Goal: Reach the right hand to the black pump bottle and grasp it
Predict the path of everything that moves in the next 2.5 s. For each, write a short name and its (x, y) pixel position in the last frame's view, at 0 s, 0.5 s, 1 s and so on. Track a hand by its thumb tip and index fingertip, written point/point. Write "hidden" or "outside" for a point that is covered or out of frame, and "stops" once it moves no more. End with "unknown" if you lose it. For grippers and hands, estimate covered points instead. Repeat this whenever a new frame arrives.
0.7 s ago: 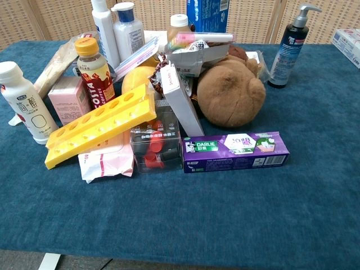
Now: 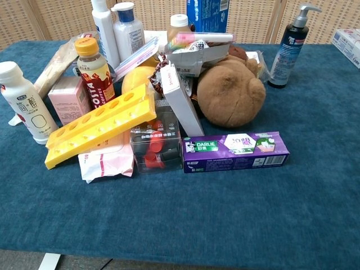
black pump bottle: (289, 51) (289, 51) (289, 51) (288, 50) (290, 49) (295, 40)
five-fingered robot hand: outside outside (326, 64)/(339, 28) (300, 57)/(314, 26) (287, 48)/(303, 23) (290, 36)/(306, 15)

